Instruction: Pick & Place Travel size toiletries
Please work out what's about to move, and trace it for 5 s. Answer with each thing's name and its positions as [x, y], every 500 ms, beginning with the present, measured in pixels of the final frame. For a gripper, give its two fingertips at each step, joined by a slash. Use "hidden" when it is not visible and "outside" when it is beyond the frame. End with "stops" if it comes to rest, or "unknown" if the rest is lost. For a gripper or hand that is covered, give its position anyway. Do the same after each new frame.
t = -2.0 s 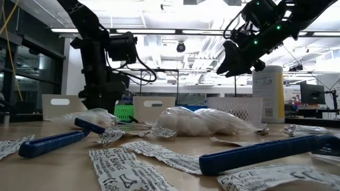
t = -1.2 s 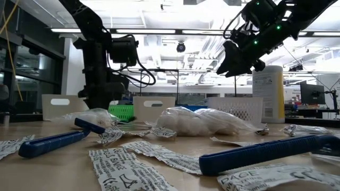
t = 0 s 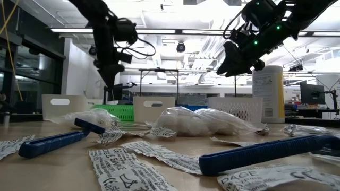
blue disposable razor: [120, 87] [120, 95] [121, 98] [120, 98] [120, 99] hidden hidden hidden hidden hidden hidden
robot's left gripper: [111, 89]/[111, 89] [114, 97]/[113, 98] [115, 99]/[115, 99] [114, 98]/[114, 98] [111, 104]/[111, 104] [112, 102]/[111, 105] [116, 88]/[116, 91] [119, 79]/[119, 83] [117, 76]/[117, 78] [106, 77]/[107, 78] [102, 77]/[99, 76]
robot's right gripper: [217, 74]/[225, 77] [218, 73]/[226, 74] [217, 72]/[226, 73] [218, 73]/[226, 74] [218, 73]/[226, 74] [218, 73]/[227, 75] [218, 74]/[226, 76] [221, 81]/[227, 83] [224, 71]/[227, 75] [259, 70]/[252, 81] [259, 63]/[252, 73]

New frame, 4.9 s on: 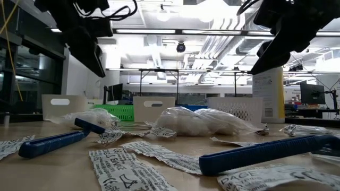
blue disposable razor: [62, 139] [62, 139] [62, 139] [62, 139] [62, 139] [62, 139] [62, 139] [53, 141] [50, 141] [51, 140] [90, 77]
robot's left gripper: [104, 77]/[102, 76] [102, 89]/[97, 88] [109, 94]/[100, 94] [114, 88]/[121, 81] [95, 81]/[109, 75] [92, 110]/[112, 107] [82, 120]/[104, 119] [66, 134]/[90, 136] [58, 148]/[73, 150] [65, 148]/[69, 149] [103, 66]/[105, 66]
robot's right gripper: [258, 63]/[251, 73] [268, 64]/[257, 73] [289, 61]/[271, 73] [306, 60]/[285, 75] [300, 64]/[282, 76] [303, 68]/[286, 80] [310, 74]/[291, 84] [312, 77]/[293, 86] [312, 77]/[293, 86] [312, 77]/[293, 86] [293, 74]/[280, 81]

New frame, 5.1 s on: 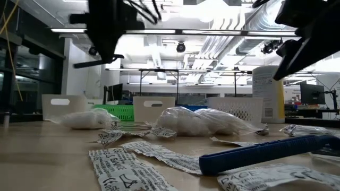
blue disposable razor: [99, 62] [122, 75] [114, 91] [118, 102] hidden hidden hidden hidden hidden hidden hidden
blue disposable razor: [272, 153] [272, 153] [272, 153] [272, 153] [272, 153] [272, 153] [272, 153] [272, 153] [272, 153] [272, 153] [282, 153]
robot's left gripper: [108, 62]/[110, 63] [127, 76]/[127, 76] [121, 91]/[121, 91] [123, 102]/[123, 103] [125, 101]/[125, 103] [127, 88]/[128, 89] [142, 74]/[142, 76] [126, 69]/[127, 70] [106, 81]/[106, 81] stops
robot's right gripper: [285, 73]/[274, 79] [263, 76]/[259, 79] [257, 80]/[254, 81] [247, 80]/[246, 80] [251, 82]/[249, 83] [256, 84]/[254, 87] [266, 83]/[257, 86] [266, 58]/[249, 65] [318, 74]/[271, 82] [337, 110]/[266, 109] outside/[285, 132]

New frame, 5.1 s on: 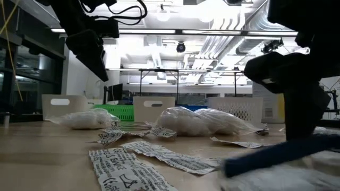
blue disposable razor: [288, 153] [263, 111] [239, 69] [194, 59] [179, 74] [168, 73] [164, 71] [160, 72] [158, 74] [157, 77] [147, 75]
wrapped adhesive bandage: [284, 179] [288, 181] [292, 183] stops
robot's left gripper: [107, 80]/[107, 80] [108, 80]/[107, 80] [122, 78]/[121, 79] [141, 74]/[140, 74] [142, 72]/[141, 73] [146, 63]/[145, 73] [155, 66]/[154, 77] [156, 66]/[154, 78] [155, 70]/[153, 79] [151, 79]/[150, 81] [144, 77]/[144, 79]
robot's right gripper: outside/[294, 149] [322, 156]/[315, 154] [261, 75]/[258, 76] [201, 64]/[201, 64] [189, 77]/[189, 77] [176, 76]/[176, 77] [175, 78]/[175, 78] [166, 80]/[167, 80] [163, 79]/[164, 79] [163, 79]/[164, 80] [168, 60]/[174, 67]

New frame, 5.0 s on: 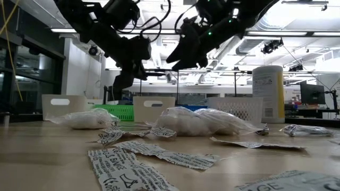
blue disposable razor: [148, 74] [126, 91] [121, 94] [120, 98] hidden hidden hidden hidden hidden hidden hidden
bag of cotton balls: [85, 119] [85, 119] [85, 119] [85, 119] [85, 119] [85, 119] [85, 119] [86, 120] [86, 120] [88, 106] [91, 92]
robot's left gripper: [146, 77]/[146, 78] [119, 89]/[120, 91] [111, 96]/[112, 97] [112, 99]/[113, 101] [112, 93]/[114, 96] [106, 88]/[108, 88] [98, 92]/[95, 92] [99, 101]/[90, 100] [95, 118]/[85, 119] [91, 128]/[83, 129] [83, 113]/[81, 113]
robot's right gripper: [167, 62]/[173, 69] [181, 54]/[187, 61] [182, 55]/[188, 61] [183, 57]/[189, 63] [191, 67]/[197, 70] [199, 75]/[204, 77] [202, 81]/[207, 82] stops

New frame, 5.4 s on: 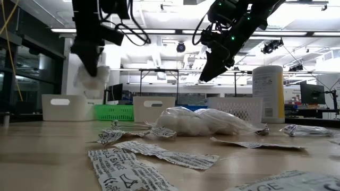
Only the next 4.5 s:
bag of cotton balls: [92, 80] [87, 87] hidden hidden hidden hidden hidden hidden hidden hidden
robot's left gripper: [94, 74]/[94, 75] [78, 77]/[79, 79] [78, 90]/[80, 91] [77, 88]/[85, 93] [78, 87]/[85, 92] [93, 79]/[99, 83] [97, 76]/[103, 79] [98, 77]/[103, 80] stops
robot's right gripper: [201, 80]/[205, 82] [200, 80]/[205, 81] [200, 80]/[205, 81] [201, 80]/[205, 81] [203, 81]/[207, 82] [214, 77]/[213, 79] [236, 88]/[223, 92] [225, 113]/[211, 113] [223, 131]/[215, 131] [222, 116]/[222, 116]

